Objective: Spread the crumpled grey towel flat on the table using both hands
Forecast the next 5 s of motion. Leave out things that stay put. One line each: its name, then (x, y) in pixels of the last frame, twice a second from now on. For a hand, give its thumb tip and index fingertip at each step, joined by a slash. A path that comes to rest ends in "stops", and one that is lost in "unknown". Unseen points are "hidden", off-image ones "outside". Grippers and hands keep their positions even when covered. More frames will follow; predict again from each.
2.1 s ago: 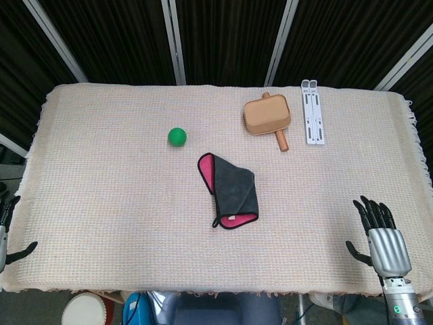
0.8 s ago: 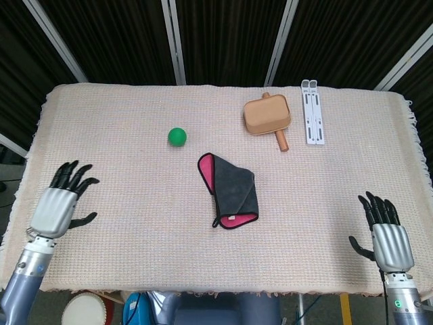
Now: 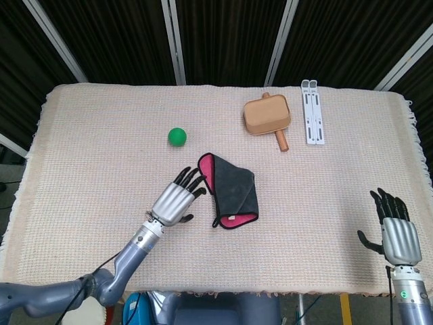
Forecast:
grey towel with pink underside: (231, 191) (231, 191) (231, 191) (231, 191) (231, 191) (230, 191) (230, 190) (229, 189) (227, 186) (218, 172) (220, 162)
left hand: (193, 216)/(206, 192) (214, 226)/(225, 204) (218, 227)/(228, 205) (220, 225)/(229, 207) (219, 222)/(227, 205) (217, 219)/(224, 204) (216, 217)/(223, 203) (220, 195)/(224, 182) (228, 161)/(232, 148) (222, 135)/(228, 120) (236, 136)/(243, 121)
right hand: (359, 231)/(371, 191) (361, 230)/(375, 190) (363, 228)/(378, 188) (363, 228)/(379, 188) (363, 229)/(378, 189) (363, 230)/(378, 190) (363, 230)/(378, 190) (355, 228)/(369, 188) (344, 220)/(357, 179) (339, 212)/(351, 171) (337, 210)/(350, 170)

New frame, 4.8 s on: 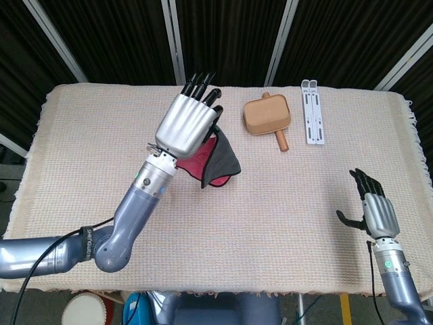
grey towel with pink underside: (209, 158) (235, 169) (256, 178) (255, 179) (249, 179) (245, 179) (241, 179) (237, 175) (243, 166) (247, 150) (248, 150)
left hand: (215, 125)/(222, 110) (268, 153)/(275, 138) (284, 154)/(290, 138) (275, 153)/(279, 139) (267, 155)/(269, 143) (261, 154)/(263, 146) (253, 151)/(255, 144) (233, 147)/(236, 140) (218, 143)/(221, 136) (215, 131)/(217, 123) (206, 144)/(208, 137)
right hand: (337, 211)/(350, 171) (337, 209)/(350, 169) (306, 212)/(316, 173) (280, 213)/(290, 174) (261, 209)/(272, 172) (256, 204)/(267, 181) (263, 204)/(267, 193) (279, 198)/(282, 191) (284, 174)/(288, 166) (282, 148)/(286, 139) (286, 165)/(289, 157)

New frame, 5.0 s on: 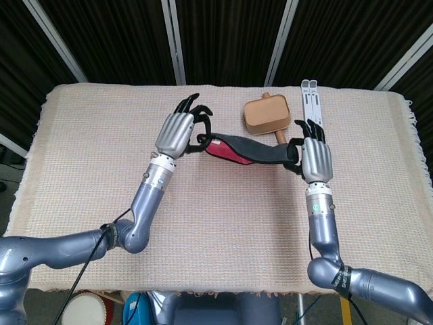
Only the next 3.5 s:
grey towel with pink underside: (248, 150) (243, 173) (240, 189) (240, 194) (241, 198) (242, 204) stops
left hand: (206, 144)/(208, 137) (199, 192)/(200, 186) (193, 211)/(195, 204) (193, 220)/(195, 213) (195, 226)/(197, 217) (196, 237)/(198, 218) (181, 240)/(187, 215) (159, 240)/(165, 211)
right hand: (286, 165)/(289, 157) (279, 206)/(282, 198) (280, 223)/(283, 215) (280, 233)/(282, 225) (279, 241)/(281, 233) (280, 250)/(281, 240) (280, 255)/(283, 217) (293, 258)/(297, 217)

